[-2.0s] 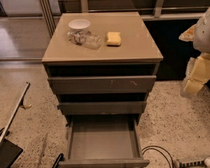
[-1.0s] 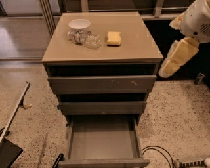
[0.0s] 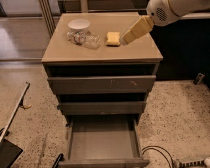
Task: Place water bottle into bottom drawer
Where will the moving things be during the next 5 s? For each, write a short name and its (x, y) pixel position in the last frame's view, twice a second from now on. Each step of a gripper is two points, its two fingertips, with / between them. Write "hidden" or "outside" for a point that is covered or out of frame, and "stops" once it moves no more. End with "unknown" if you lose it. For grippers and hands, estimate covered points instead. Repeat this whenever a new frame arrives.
clear plastic water bottle: (84, 39) (84, 39) (84, 39) (84, 39) (84, 39) (84, 39) (84, 39) (84, 39) (82, 39) (81, 39) (80, 40)
robot gripper with yellow fingers: (122, 43)/(148, 9) (118, 43)/(144, 11) (105, 41)/(128, 15) (95, 44)/(112, 22) (90, 46)/(106, 25) (88, 46)/(105, 25) (86, 46)/(104, 26) (81, 47)/(98, 28) (80, 45)/(91, 31) (80, 42)/(86, 34) (80, 42)/(85, 35)

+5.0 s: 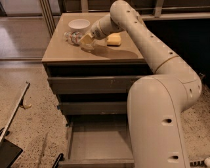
clear plastic water bottle: (80, 40) (80, 41) (85, 43) (92, 46) (99, 49) (107, 66) (111, 88) (109, 111) (106, 120) (104, 121) (104, 129)
robot gripper with yellow fingers: (80, 42)/(85, 35) (81, 43)/(85, 36) (87, 46)/(91, 38) (94, 50)/(98, 41) (102, 53)/(106, 43) (110, 70)/(113, 60) (115, 92)/(116, 82) (113, 113)/(113, 105) (110, 121)/(110, 115) (108, 123)/(108, 116) (108, 130)/(108, 124)

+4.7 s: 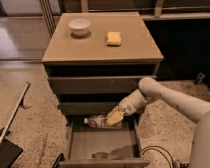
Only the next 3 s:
clear plastic water bottle: (103, 122) (105, 132) (106, 140) (106, 147) (106, 149) (106, 150) (107, 151)
robot gripper with yellow fingers: (107, 123)/(108, 116) (108, 133)/(109, 127) (109, 141)/(109, 136) (109, 147)/(109, 142) (108, 150)/(109, 144) (108, 152)/(109, 144) (108, 154)/(111, 141)

